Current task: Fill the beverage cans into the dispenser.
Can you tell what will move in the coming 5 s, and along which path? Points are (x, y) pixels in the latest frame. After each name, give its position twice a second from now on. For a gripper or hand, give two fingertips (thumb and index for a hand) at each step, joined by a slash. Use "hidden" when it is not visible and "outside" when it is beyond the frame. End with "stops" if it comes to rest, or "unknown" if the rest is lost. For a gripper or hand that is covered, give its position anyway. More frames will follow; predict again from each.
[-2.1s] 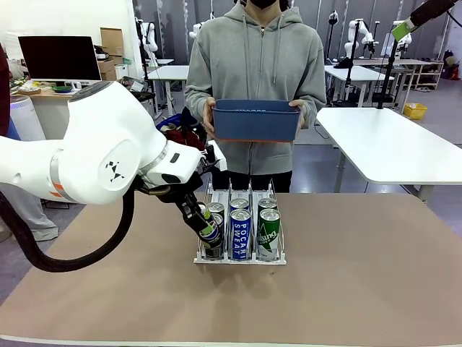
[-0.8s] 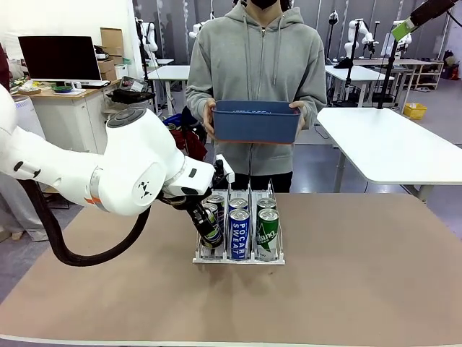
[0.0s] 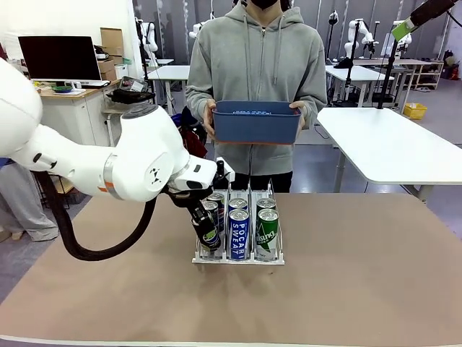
hand on the left: (214, 106)/(214, 132) (214, 106)/(214, 132) (215, 106)/(215, 133) (215, 106)/(215, 133) (215, 106)/(215, 133) (216, 105)/(216, 133) (216, 105)/(216, 132) (219, 106)/(217, 133) (224, 106)/(216, 133) stops
robot's left gripper: (212, 235)/(205, 222) (212, 239)/(204, 224) (211, 233)/(200, 213) (208, 227)/(196, 205) (210, 229)/(198, 208) (210, 228)/(198, 207) (206, 219)/(194, 198) (174, 135)/(159, 120) (148, 63)/(134, 49) (138, 39)/(125, 27) (141, 41)/(127, 28)

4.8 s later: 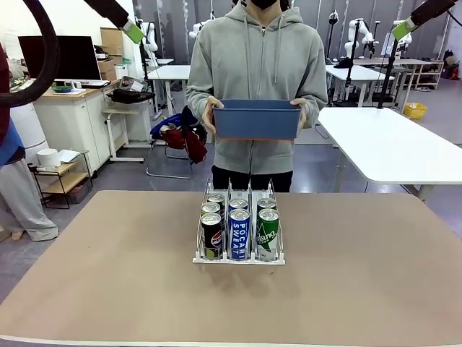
blue Pocari Sweat can: hidden hidden hidden (239, 106) (192, 92) (155, 82) (159, 86) (166, 87) stops
blue plastic bin: (257, 119) (257, 121) (255, 121) (252, 121) (244, 120) (237, 119) (241, 118) (250, 121) stops
hand on the left: (223, 106)/(215, 131) (224, 108)/(204, 132) (235, 108)/(222, 123) (237, 106)/(227, 113) (202, 93)/(181, 101) (175, 84)/(143, 92) (180, 88)/(145, 93) (186, 89)/(151, 93) stops
hand on the right: (290, 103)/(298, 128) (290, 105)/(299, 129) (289, 104)/(297, 130) (287, 104)/(294, 131) (278, 104)/(285, 130) (271, 104)/(279, 129) (276, 102)/(284, 129) (284, 106)/(293, 132) stops
robot's left gripper: (141, 41)/(128, 28) (141, 41)/(127, 28) (141, 41)/(127, 28) (141, 41)/(127, 28) (141, 41)/(127, 28) (141, 41)/(127, 28) (141, 41)/(127, 28) (141, 41)/(127, 28) (141, 40)/(128, 28) (146, 56)/(133, 42) (155, 64)/(141, 50)

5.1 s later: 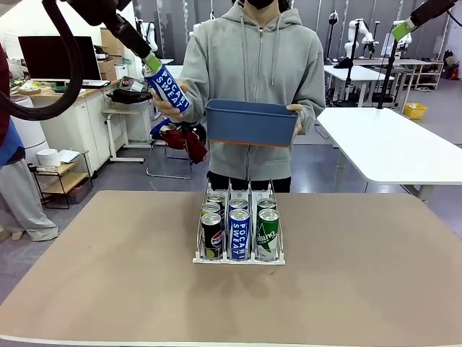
hand on the left: (187, 88)/(150, 91) (187, 90)/(150, 92) (187, 90)/(150, 93) (185, 88)/(150, 92) (184, 87)/(150, 91) (183, 87)/(149, 92) (183, 88)/(149, 92) (183, 89)/(148, 93) (183, 89)/(148, 93) (183, 89)/(148, 93) (186, 82)/(142, 97)
robot's left gripper: (157, 67)/(143, 54) (161, 70)/(147, 57) (165, 73)/(151, 59) (164, 82)/(150, 68) (167, 89)/(152, 76) (168, 89)/(153, 76) (164, 84)/(164, 84) (167, 87)/(158, 79) stops

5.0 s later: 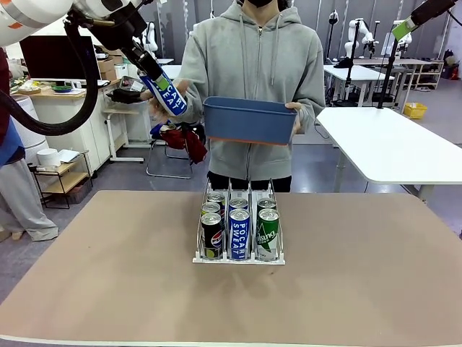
blue Pocari Sweat can: (162, 90) (162, 90) (170, 94) (177, 99) (193, 120) (202, 134) (210, 147) (224, 167) (233, 203) (236, 218) (236, 226)
blue plastic bin: (250, 121) (240, 119) (246, 118) (251, 118) (256, 119) stops
hand on the left: (186, 82)/(142, 97) (176, 75)/(134, 96) (189, 86)/(165, 110) (203, 97)/(196, 123) (211, 102)/(211, 129) (213, 103)/(213, 129) outside outside outside outside outside
hand on the right: (285, 106)/(293, 132) (276, 102)/(284, 129) (286, 100)/(289, 129) (296, 98)/(293, 130) (299, 100)/(297, 130) stops
robot's left gripper: (167, 88)/(158, 80) (167, 88)/(159, 80) (167, 88)/(159, 80) (174, 90)/(165, 82) (201, 120)/(191, 110) (206, 132)/(197, 122) (207, 133)/(198, 123) (230, 161)/(217, 148) (244, 215)/(234, 196) (243, 224)/(235, 206) (244, 229)/(236, 210)

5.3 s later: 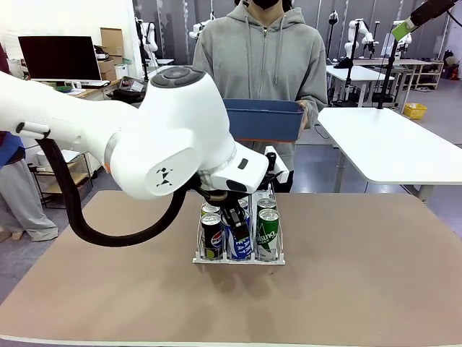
blue Pocari Sweat can: (239, 235) (239, 233) (239, 225) (239, 220) (238, 217) (238, 216) (238, 215) (237, 218) stops
blue Pocari Sweat can: (238, 220) (239, 219) (240, 212) (240, 208) (240, 206) (240, 206) (240, 205) hidden hidden (240, 208) (240, 208)
robot's left gripper: (244, 238)/(236, 219) (244, 239)/(237, 220) (244, 237)/(236, 219) (241, 236)/(233, 219) (242, 231)/(233, 216) (242, 227)/(233, 212) (244, 230)/(234, 216) (246, 236)/(235, 224) (247, 237)/(234, 221) (251, 225)/(231, 203) (250, 224)/(230, 201)

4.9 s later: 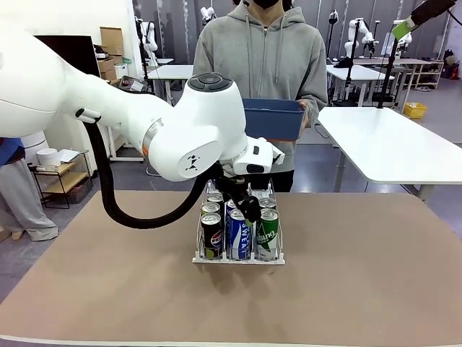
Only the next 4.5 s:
green soda can: hidden hidden hidden hidden hidden hidden (258, 116) (269, 69) (305, 33) (330, 63)
blue plastic bin: (260, 119) (259, 119) (260, 119) (260, 119) (259, 119) (256, 119) (258, 119) (253, 116) (243, 111) (225, 111)
hand on the left: outside outside outside outside (216, 102)/(217, 131) (220, 104)/(214, 131) (224, 104)/(216, 130) (219, 102)/(212, 129) (211, 95)/(201, 125) (193, 94)/(183, 123)
hand on the right: (299, 101)/(301, 129) (298, 101)/(300, 129) (299, 101)/(300, 129) (299, 101)/(300, 129) (299, 101)/(300, 129) (297, 98)/(303, 107) (265, 106)/(267, 113) (273, 67)/(264, 73) (298, 38)/(300, 38) (314, 65)/(331, 72)
robot's left gripper: (251, 224)/(230, 200) (251, 224)/(230, 201) (252, 217)/(231, 195) (223, 160)/(207, 144) (175, 98)/(160, 83) (158, 62)/(140, 47) (159, 61)/(140, 47) (155, 52)/(139, 40) (151, 37)/(137, 27) (150, 36)/(136, 26)

